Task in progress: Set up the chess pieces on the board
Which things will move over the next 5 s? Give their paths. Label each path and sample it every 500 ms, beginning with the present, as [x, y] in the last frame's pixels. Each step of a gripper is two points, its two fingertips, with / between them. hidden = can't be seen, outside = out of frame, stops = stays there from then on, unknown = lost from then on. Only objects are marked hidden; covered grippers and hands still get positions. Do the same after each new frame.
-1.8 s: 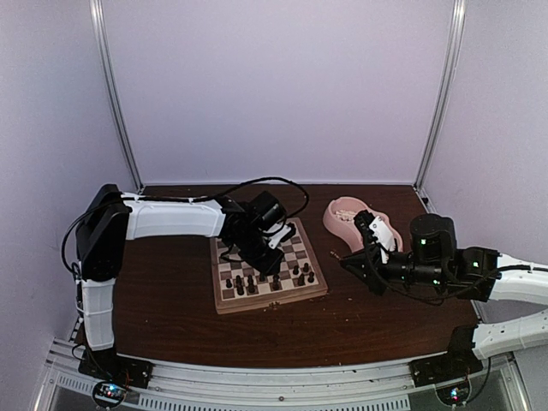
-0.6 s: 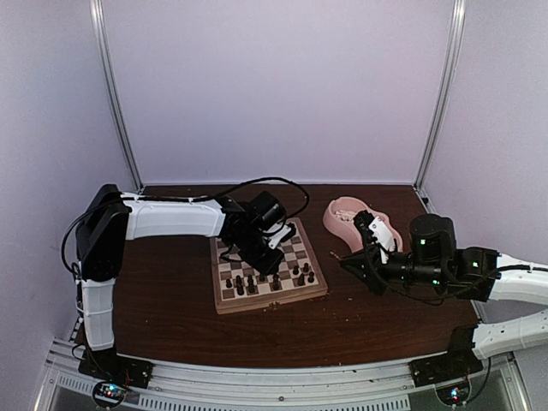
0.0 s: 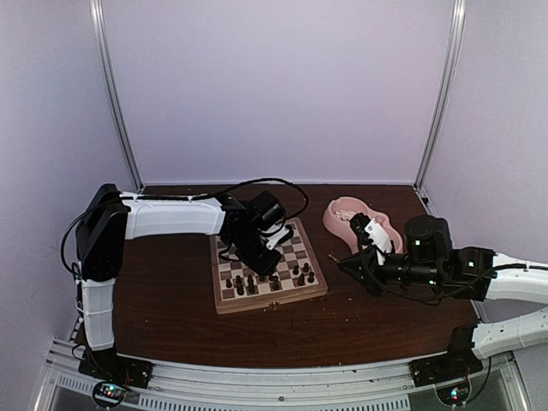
dark chess bishop: [335, 259] [335, 259] [335, 259] [335, 259] [333, 259] [320, 256] [292, 256] [270, 279] [263, 281] [261, 281] [259, 273]
robot's left gripper: [269, 272]/[271, 274] [271, 268]/[273, 269] [271, 267]/[274, 269] [270, 270]/[275, 273] [268, 268]/[277, 274] [263, 234]/[273, 241] [251, 254]/[258, 277] [258, 257]/[258, 286] [261, 269]/[258, 296] [261, 277]/[260, 290] [261, 274]/[261, 282]
robot's right gripper: [340, 266]/[342, 263] [339, 266]/[342, 264] [339, 266]/[342, 264] [339, 266]/[342, 264] [339, 266]/[342, 264] [326, 263]/[329, 261] [296, 259]/[298, 257] [277, 286]/[279, 286] [271, 284]/[272, 284] [268, 285]/[269, 285] [262, 280]/[270, 278]

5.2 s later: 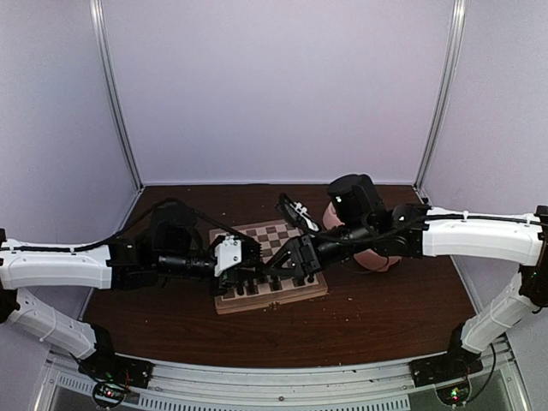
dark chess bishop: [259, 270] [271, 251] [269, 250] [267, 252] [291, 262] [286, 282] hidden hidden hidden hidden hidden
robot's left gripper: [264, 268]/[264, 275] [267, 252]/[269, 258] [268, 251]/[270, 257] [266, 248]/[271, 261] [234, 232]/[256, 258] [191, 241]/[221, 246] [183, 248]/[214, 253] [181, 252]/[212, 258] [185, 250]/[216, 256] stops
robot's right gripper: [264, 272]/[274, 270] [278, 252]/[286, 252] [275, 245]/[280, 246] [274, 249]/[276, 249] [299, 258]/[301, 257] [289, 281]/[291, 279] [286, 279]/[288, 276] [288, 279]/[290, 277] [289, 282]/[291, 280] [286, 281]/[289, 278] [284, 279]/[288, 274]

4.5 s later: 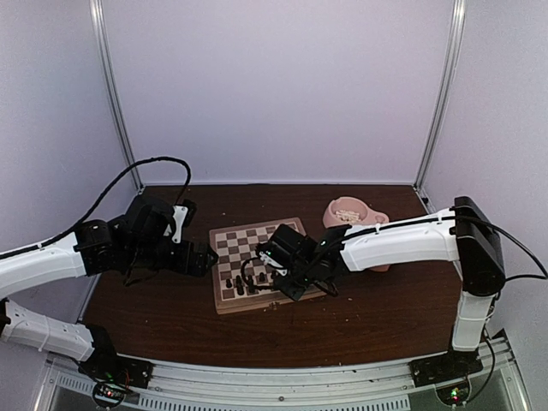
robot's left gripper: [186, 251]/[217, 258] [186, 252]/[217, 259] [187, 252]/[218, 259] [187, 252]/[218, 260] [188, 253]/[218, 261] [188, 254]/[219, 261] [185, 255]/[216, 263] [165, 271]/[195, 285] [164, 282]/[191, 300] stops
robot's right gripper: [287, 281]/[289, 278] [285, 279]/[288, 274] [285, 279]/[289, 274] [285, 279]/[289, 274] [284, 278]/[288, 273] [284, 279]/[289, 272] [328, 220]/[343, 210] [382, 231]/[390, 229] [374, 237]/[380, 236] [371, 234]/[378, 233] [378, 237]/[384, 236]

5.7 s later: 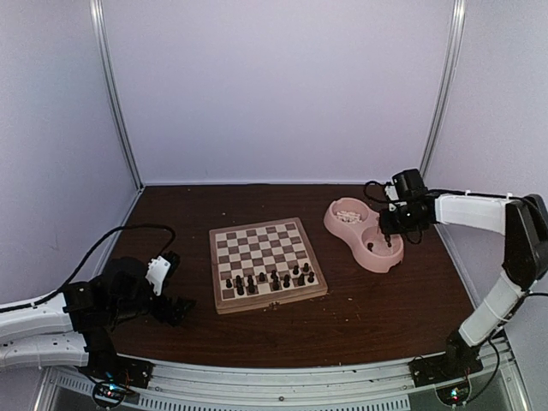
dark chess pawn: [389, 241] [374, 222] [352, 218] [340, 222] [332, 227] [324, 233] [325, 232] [327, 231] [328, 230] [329, 229] hidden
tall dark chess piece: [387, 235] [373, 213] [353, 209] [342, 213] [334, 218] [327, 224] [328, 223] [330, 222] [333, 221] [349, 217] hidden
robot's left gripper: [169, 283]/[195, 302] [173, 284]/[197, 300] [218, 244]/[243, 257] [272, 221]/[297, 250] [304, 224]/[320, 255] [312, 227]/[321, 245] [317, 230]/[324, 243] [319, 231]/[325, 241] [319, 231]/[321, 235] [313, 236]/[315, 239] [277, 232]/[280, 234]
robot's right gripper: [381, 226]/[386, 225] [367, 199]/[370, 199] [349, 192]/[351, 195] [340, 199]/[342, 205] [338, 207]/[340, 213] [329, 217]/[330, 223] [330, 218]/[331, 223] [332, 215]/[333, 220] [333, 215]/[335, 220] [357, 201]/[359, 206] [384, 206]/[389, 206]

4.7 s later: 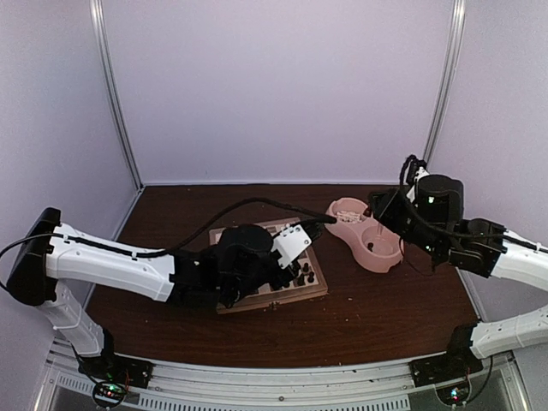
robot's left gripper: [297, 241]/[299, 244] [268, 232]/[270, 234] [272, 253]/[274, 255] [278, 253]/[280, 255] [280, 263]/[282, 264] [282, 268]/[284, 269] [282, 272]/[284, 273] [281, 274]/[285, 276] [283, 270]/[289, 273] [281, 262]/[287, 265] [272, 220]/[293, 227]
robot's right gripper: [370, 196]/[374, 199] [379, 220]/[384, 219] [377, 228]/[381, 227] [366, 236]/[371, 234] [370, 233]/[374, 231] [372, 231]/[377, 230] [373, 232]/[378, 231] [373, 232]/[378, 231] [374, 233]/[378, 232] [373, 234]/[377, 233] [355, 239]/[358, 236]

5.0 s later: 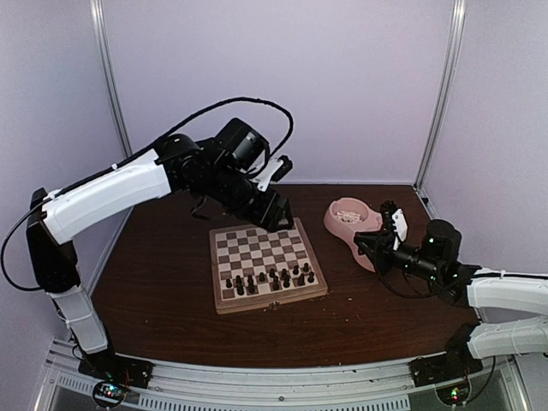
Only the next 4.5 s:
robot's left gripper: [272, 220]/[293, 227] [299, 237]/[323, 244] [324, 248]/[343, 249] [327, 262]/[342, 261] [327, 265]/[339, 263] [335, 265]/[341, 264] [336, 265]/[339, 264] [336, 261]/[339, 261] [305, 240]/[315, 242] [270, 233]/[283, 238]
robot's right gripper: [355, 239]/[358, 236] [342, 254]/[344, 251] [332, 266]/[334, 261] [333, 267]/[335, 263] [333, 269]/[334, 265] [334, 270]/[336, 265] [333, 269]/[337, 261] [337, 263]/[342, 255] [359, 248]/[370, 243] [372, 231]/[388, 239]

